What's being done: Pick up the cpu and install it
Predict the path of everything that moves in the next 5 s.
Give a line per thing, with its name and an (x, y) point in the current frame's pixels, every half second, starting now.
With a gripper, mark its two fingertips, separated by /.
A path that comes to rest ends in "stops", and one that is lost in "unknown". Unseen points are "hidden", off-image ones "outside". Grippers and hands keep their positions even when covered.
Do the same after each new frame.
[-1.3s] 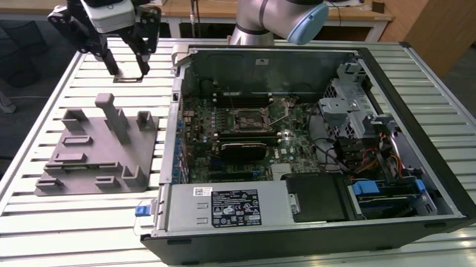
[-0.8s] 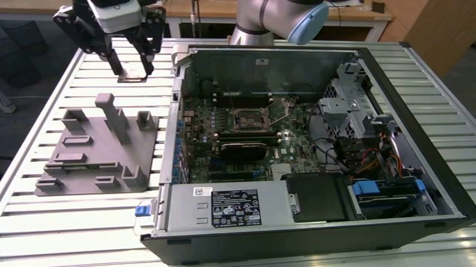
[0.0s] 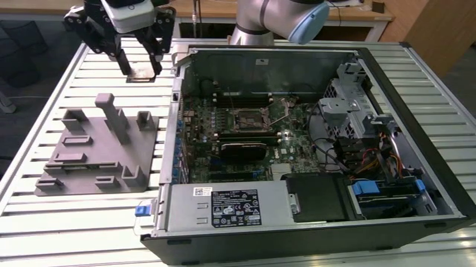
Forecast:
silver square CPU: (141, 73) (147, 72) (153, 72) (159, 72) (167, 72) (174, 72) (179, 71) (185, 71) (191, 70) (196, 70) (201, 70)
gripper: (160, 79)/(134, 79) (167, 79)/(141, 79) (170, 79)/(145, 79) (176, 79)/(151, 79) (183, 79)/(158, 79) (192, 78)/(167, 79) (195, 78)/(170, 78) (201, 77)/(176, 77) (206, 77)/(181, 77) (210, 77)/(186, 78) (215, 78)/(190, 78)

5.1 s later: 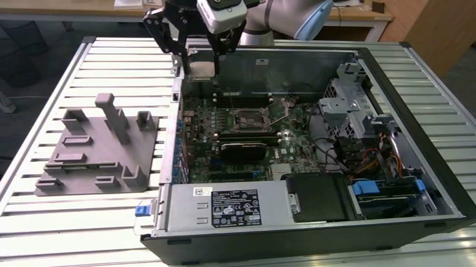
silver square CPU: (202, 70) (206, 70) (211, 70) (216, 69) (222, 69) (229, 68) (234, 68) (239, 67) stops
gripper: (215, 78)/(191, 78) (220, 77)/(195, 77) (223, 76)/(199, 76) (228, 76)/(204, 76) (235, 75)/(211, 75) (242, 74)/(218, 74) (246, 74)/(223, 74) (251, 73)/(227, 74) stops

